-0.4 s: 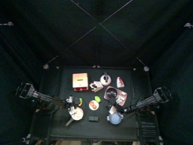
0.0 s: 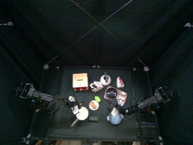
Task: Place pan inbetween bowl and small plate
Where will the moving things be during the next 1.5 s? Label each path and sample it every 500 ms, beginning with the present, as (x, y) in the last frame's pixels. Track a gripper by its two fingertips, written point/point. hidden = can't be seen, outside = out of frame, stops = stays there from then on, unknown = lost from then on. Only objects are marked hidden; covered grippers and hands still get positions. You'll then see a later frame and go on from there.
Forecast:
cream pan with grey handle: (81, 115) (94, 110) (102, 112) (103, 113)
robot's left gripper: (81, 107)/(82, 109) (93, 104)/(93, 105) (100, 106)/(101, 107) (102, 106)/(103, 108)
robot's right gripper: (107, 109)/(110, 103) (111, 110)/(115, 104) (115, 110)/(119, 105) (116, 111)/(119, 106)

